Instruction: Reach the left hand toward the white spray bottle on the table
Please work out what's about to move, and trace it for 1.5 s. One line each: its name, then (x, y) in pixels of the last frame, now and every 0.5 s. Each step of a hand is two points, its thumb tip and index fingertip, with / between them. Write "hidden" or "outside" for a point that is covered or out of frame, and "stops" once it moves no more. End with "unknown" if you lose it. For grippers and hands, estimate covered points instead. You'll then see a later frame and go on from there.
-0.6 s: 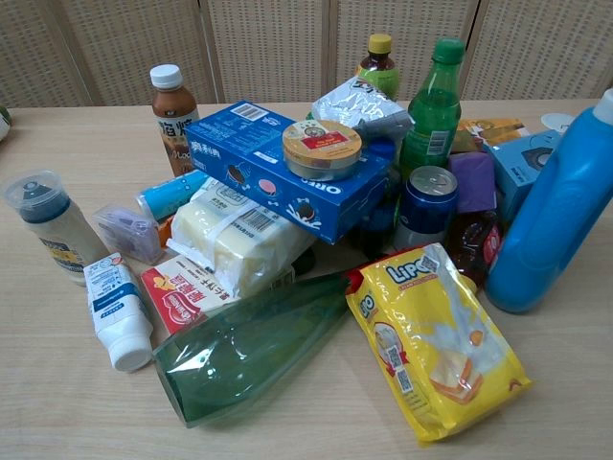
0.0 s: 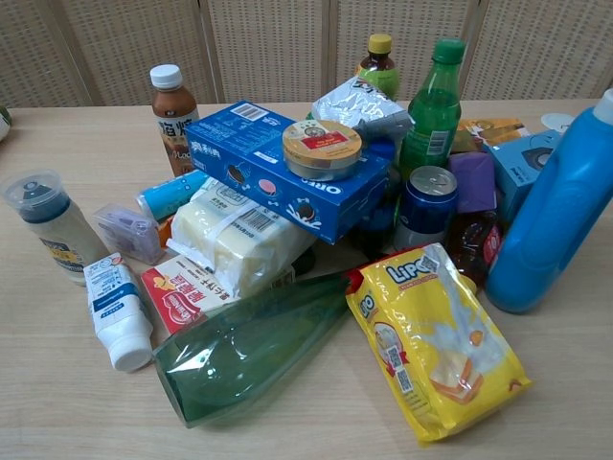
white spray bottle with clear cap: (57, 229) (57, 229) (57, 229) (40, 211)
left robot hand: outside (0, 192)/(37, 111) (30, 241)/(84, 173) (20, 227)/(52, 186)

